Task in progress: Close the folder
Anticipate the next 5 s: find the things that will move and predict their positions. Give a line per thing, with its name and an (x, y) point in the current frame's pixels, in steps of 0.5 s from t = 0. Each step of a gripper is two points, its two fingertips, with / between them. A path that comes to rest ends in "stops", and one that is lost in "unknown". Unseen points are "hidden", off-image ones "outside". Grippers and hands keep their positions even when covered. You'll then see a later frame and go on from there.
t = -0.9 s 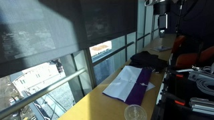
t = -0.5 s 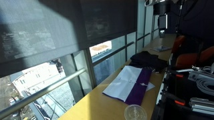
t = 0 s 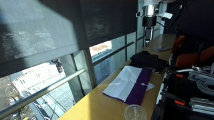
purple folder with white pages: (129, 84) (129, 84) (129, 84) (129, 84) (129, 84) (129, 84) (128, 84) (126, 84) (125, 82) (128, 68) (128, 69)
gripper: (147, 43)/(147, 46) (135, 49)/(134, 51) (132, 55)/(130, 57) (131, 59)/(129, 61) (133, 62)/(130, 65) (132, 66)/(130, 68) (131, 68)/(129, 69) (127, 67)/(127, 67) (123, 60)/(123, 60) (118, 49)/(118, 49) (115, 50)/(115, 51)

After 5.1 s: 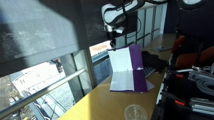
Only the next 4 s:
purple folder with white pages: (128, 69) (129, 67) (130, 68) (131, 71) (132, 74) (132, 77) (132, 81) (132, 84) (132, 84)
gripper: (115, 51)/(115, 51) (117, 49)/(117, 49) (119, 53)/(119, 53) (122, 56)/(122, 56) (123, 56)/(123, 58) (120, 50)/(121, 56) (124, 47)/(121, 52) (133, 45)/(128, 50) (147, 41)/(142, 46)

